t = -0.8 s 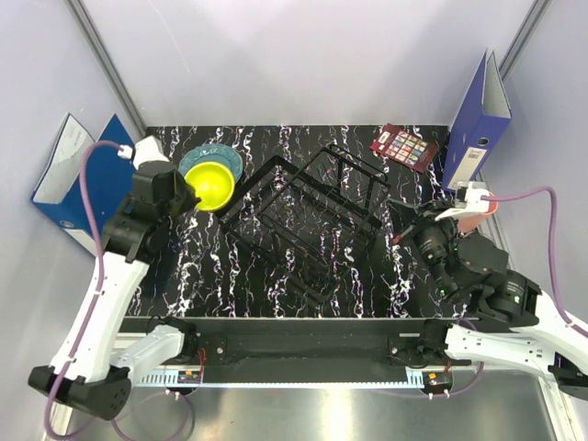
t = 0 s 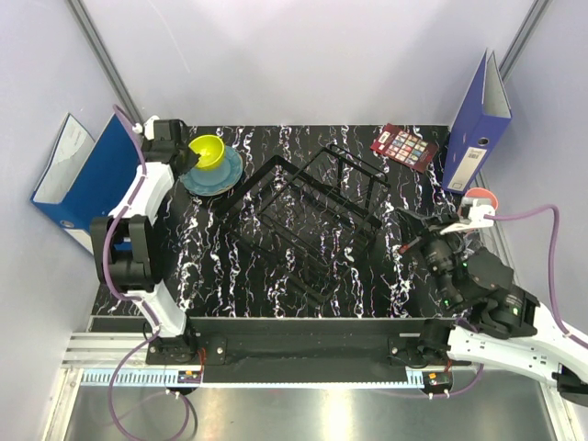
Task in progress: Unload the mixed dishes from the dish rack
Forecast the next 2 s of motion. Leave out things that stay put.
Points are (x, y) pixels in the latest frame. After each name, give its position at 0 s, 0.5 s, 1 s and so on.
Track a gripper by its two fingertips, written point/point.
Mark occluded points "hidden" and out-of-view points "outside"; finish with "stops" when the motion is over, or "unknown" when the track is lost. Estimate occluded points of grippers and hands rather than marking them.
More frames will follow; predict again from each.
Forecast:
yellow-green bowl: (207, 152) (209, 156) (205, 161) (202, 164) (201, 166)
robot's left gripper: (191, 162)/(192, 161) (194, 166)/(195, 165) (188, 169)/(189, 169) (185, 176)/(191, 170) (173, 171)/(192, 151)

